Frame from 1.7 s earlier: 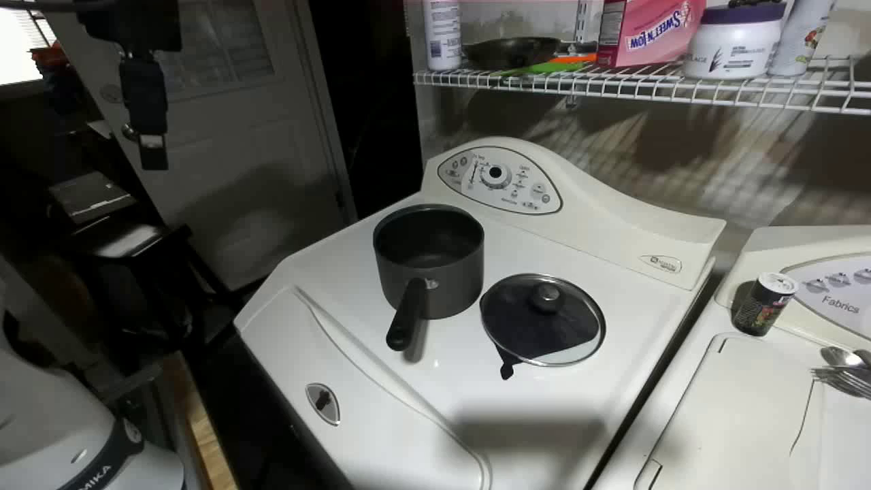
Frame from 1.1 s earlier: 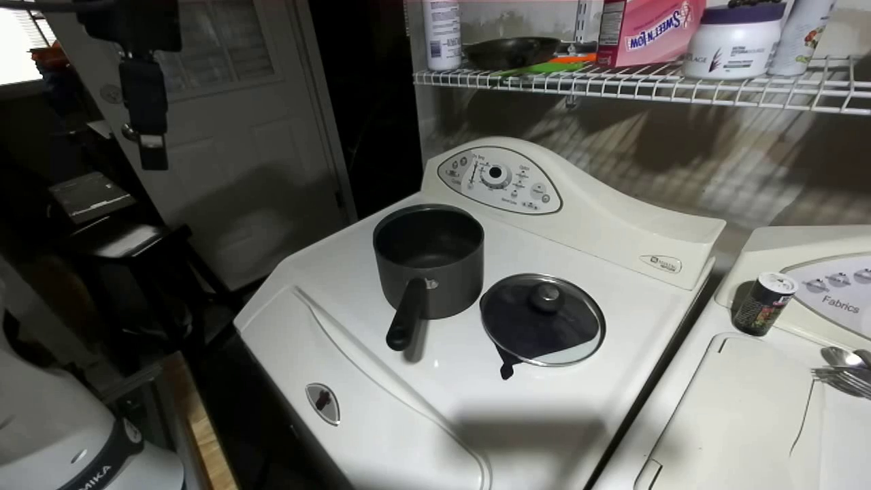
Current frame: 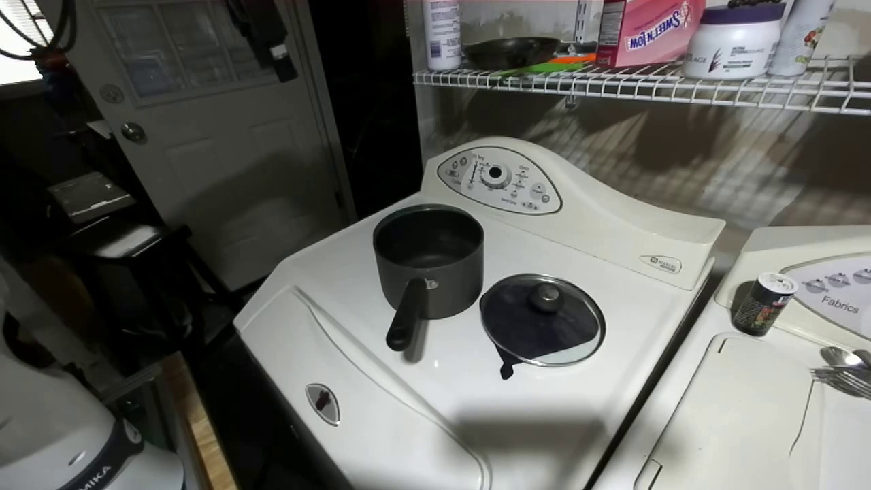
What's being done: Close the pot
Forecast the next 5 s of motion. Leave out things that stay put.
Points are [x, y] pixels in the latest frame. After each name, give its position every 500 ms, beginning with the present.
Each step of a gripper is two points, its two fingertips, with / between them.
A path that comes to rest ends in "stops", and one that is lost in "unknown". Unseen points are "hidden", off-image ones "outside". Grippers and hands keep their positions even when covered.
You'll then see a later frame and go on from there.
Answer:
gripper: [291, 79]/[273, 66] [390, 59]/[369, 43] [448, 96]/[436, 73] [445, 96]/[434, 73] [480, 186]/[476, 158] [522, 240]/[518, 209] [527, 282]/[523, 247] [527, 300]/[524, 262] [535, 311]/[534, 272] [539, 316]/[538, 277] [542, 317]/[541, 278]

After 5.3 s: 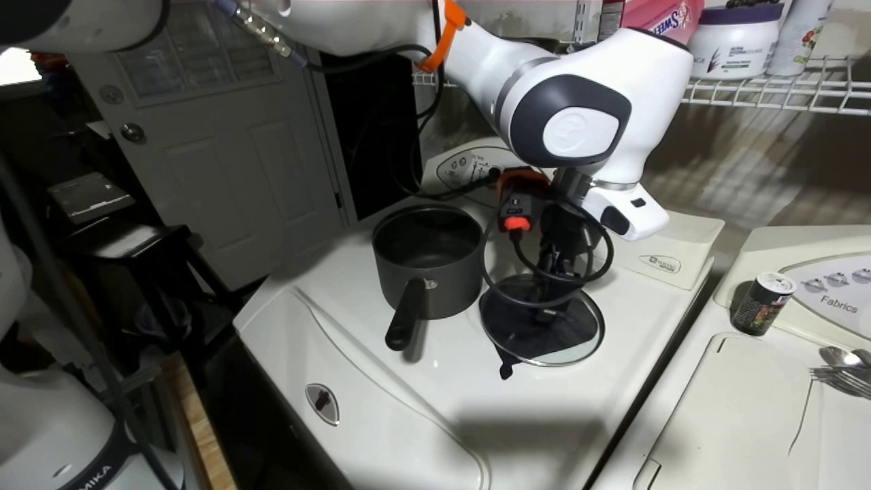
glass pot lid with black knob: [542, 318] [542, 318] [547, 302] [553, 284] [554, 263] [528, 222] [492, 202] [455, 214] [422, 224] stops
gripper: [541, 318]/[539, 280] [543, 319]/[541, 282] [541, 316]/[540, 292] [542, 308]/[541, 285] [557, 254]/[551, 233] [547, 193]/[537, 176] [480, 195]/[472, 180] [430, 214]/[422, 201] [422, 216]/[413, 204] stops

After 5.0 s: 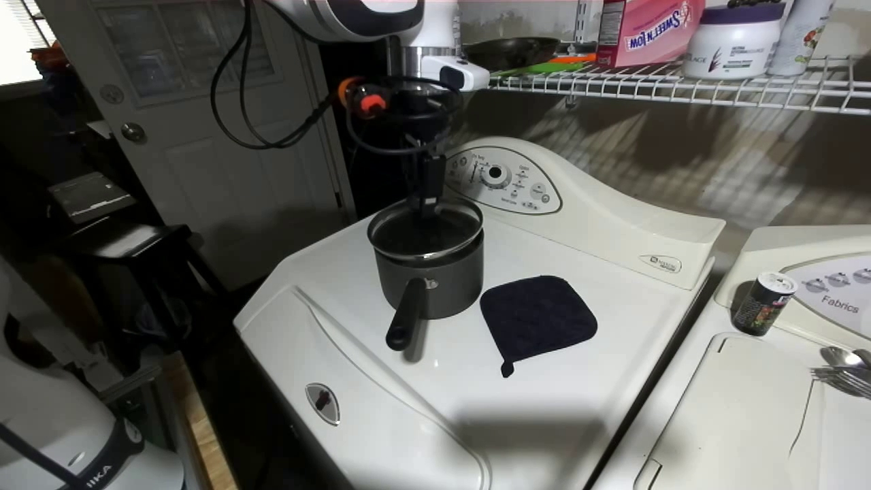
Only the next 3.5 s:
gripper: [426, 217]/[416, 205] [427, 223]/[417, 210] [429, 223]/[419, 210] [429, 225]/[419, 212] [432, 223]/[418, 205] [433, 193]/[415, 174] [425, 152]/[407, 135] [423, 143]/[404, 126]

